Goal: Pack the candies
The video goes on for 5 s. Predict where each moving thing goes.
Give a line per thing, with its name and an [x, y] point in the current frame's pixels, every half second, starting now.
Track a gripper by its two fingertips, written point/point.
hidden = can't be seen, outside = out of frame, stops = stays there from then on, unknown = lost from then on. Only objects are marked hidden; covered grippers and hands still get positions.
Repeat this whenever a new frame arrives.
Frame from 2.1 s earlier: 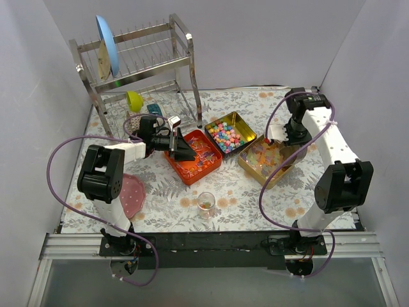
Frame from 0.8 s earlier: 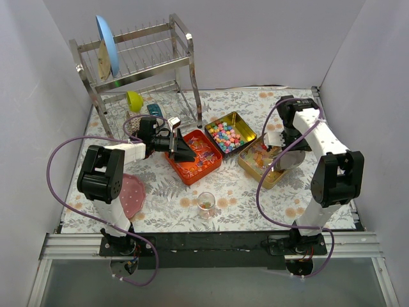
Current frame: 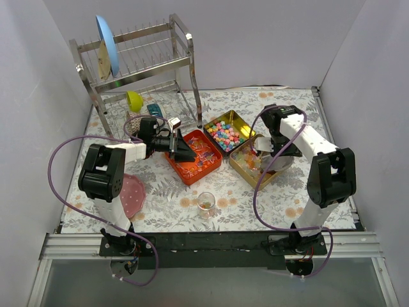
metal scoop: [279, 161] [273, 161] [269, 161] [265, 163] [266, 155] [270, 156] [264, 158] [257, 159] [250, 162] [247, 164] [241, 165]
orange tray of lollipops: [194, 157] [194, 157] [194, 157] [194, 157] [194, 157] [194, 158] [194, 159] [194, 159] [188, 160] stops
gold tin of gummy candies: [258, 162] [253, 162] [251, 161] [251, 161] [251, 161] [251, 161] [248, 161] [248, 161] [240, 166] [238, 167] [236, 168]
robot's left gripper: [195, 160]/[197, 156] [198, 161]/[198, 161] [207, 164]/[207, 164] stops
robot's right gripper: [300, 155]/[299, 152] [294, 154]/[293, 150] [290, 154]/[289, 150] [288, 160]/[288, 156] [290, 145]/[289, 141] [296, 145]/[294, 141] [284, 146]/[283, 142] [277, 149]/[276, 145] [270, 155]/[270, 151] [270, 162]/[270, 158] [262, 165]/[262, 161]

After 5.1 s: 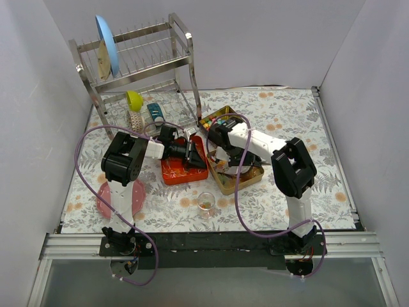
dark tin of colorful star candies: [224, 127] [224, 126] [224, 124] [225, 118] stops
robot's left gripper: [207, 167]/[208, 167] [208, 167]/[208, 167] [208, 167]/[208, 166] [208, 166]/[209, 166] [208, 168]/[208, 168] [206, 171]/[206, 171] [202, 172]/[203, 170] [197, 174]/[199, 172] [197, 175]/[199, 172] [195, 177]/[197, 175] [189, 177]/[192, 174]
robot's right gripper: [260, 165]/[261, 161] [259, 165]/[259, 161] [258, 171]/[258, 167] [255, 167]/[256, 163] [252, 168]/[254, 165] [251, 168]/[253, 165] [251, 168]/[252, 164] [250, 168]/[252, 165] [247, 172]/[249, 169] stops

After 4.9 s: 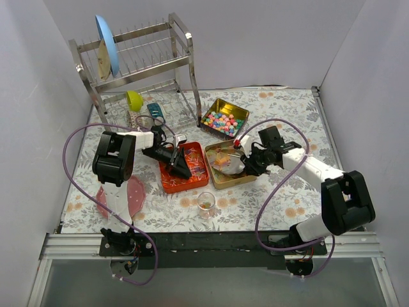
metal scoop: [234, 164] [236, 163] [240, 155] [238, 143] [232, 157] [227, 176] [226, 183] [228, 183] [228, 183] [229, 183] [225, 170]
robot's left gripper: [189, 178]/[192, 176] [186, 180]/[190, 177] [187, 179]/[191, 178] [187, 173]/[192, 172] [181, 168]/[188, 170] [166, 164]/[179, 165] [164, 159]/[176, 158] [165, 158]/[176, 157] [166, 158]/[176, 156] [166, 157]/[177, 155] [170, 153]/[179, 151]
robot's right gripper: [247, 172]/[249, 169] [249, 173]/[252, 170] [250, 168]/[253, 165] [250, 155]/[253, 151] [248, 166]/[249, 161] [245, 183]/[244, 178] [245, 184]/[244, 178] [248, 180]/[247, 175] [248, 179]/[246, 174] [248, 178]/[246, 173] [247, 172]/[245, 166]

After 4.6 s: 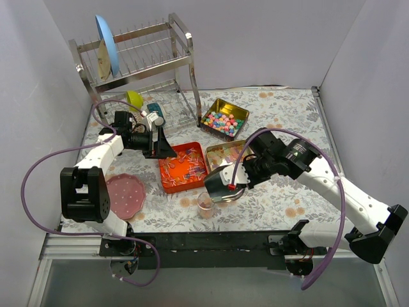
metal scoop: [229, 183] [224, 168] [220, 152] [213, 149] [209, 151] [202, 155] [193, 157] stops
gold tin of gummy candies: [232, 165] [232, 165] [232, 165] [232, 165] [232, 165] [232, 165] [232, 165] [239, 163] [261, 158] [275, 157] [275, 157]
robot's left gripper: [167, 157]/[177, 155] [171, 154]/[180, 151] [184, 154]/[190, 151] [197, 152]/[200, 148] [199, 149]/[199, 149] [185, 153]/[185, 153] [180, 155]/[180, 154] stops
robot's right gripper: [248, 178]/[246, 173] [246, 171]/[244, 165] [240, 155]/[241, 150] [231, 152]/[232, 147] [228, 157]/[229, 152] [244, 139]/[248, 135] [243, 152]/[243, 152] [253, 152]/[253, 152] [280, 153]/[280, 153] [275, 118]/[281, 111] [233, 135]/[236, 126]

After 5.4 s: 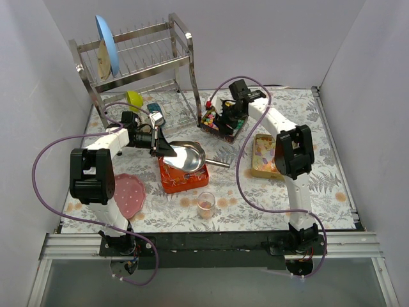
metal scoop: [190, 157] [190, 157] [189, 158] [188, 158] [188, 155] [189, 151] [189, 150] [189, 149] [209, 144] [240, 145] [247, 148]
dark tin of colorful star candies: [224, 120] [224, 120] [225, 127] [229, 148] [226, 161] stops
robot's right gripper: [220, 135]/[222, 125] [220, 142]/[222, 133] [225, 141]/[225, 141] [237, 165]/[237, 165] [240, 175]/[238, 166] [233, 156]/[233, 141] [217, 158]/[216, 145] [212, 154]/[212, 149] [225, 147]/[226, 144] [264, 142]/[264, 138] [274, 140]/[272, 137]

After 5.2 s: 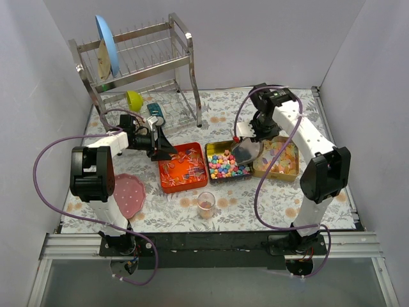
metal scoop: [249, 149] [247, 150] [245, 155] [237, 159] [224, 165] [221, 168] [220, 168] stops
orange tray of lollipops: [182, 168] [182, 168] [182, 168] [181, 168] [176, 168] [172, 168] [171, 167] stops
dark tin of colorful star candies: [228, 161] [229, 161] [231, 161] [230, 161] [221, 164] [218, 165] stops
robot's left gripper: [172, 158]/[177, 152] [186, 167]/[187, 166] [192, 173]/[193, 173] [200, 176]/[200, 176] [199, 177]/[199, 177] [195, 173]/[195, 173] [194, 173]/[194, 173] [193, 169]/[194, 169] stops
robot's right gripper: [270, 138]/[268, 135] [267, 134]/[265, 131] [269, 143]/[267, 140] [256, 153]/[254, 150] [245, 164]/[244, 161] [241, 168]/[241, 165] [241, 171]/[241, 168] [240, 171]/[240, 168] [237, 169]/[238, 165] [232, 170]/[233, 164] [231, 171]/[232, 167]

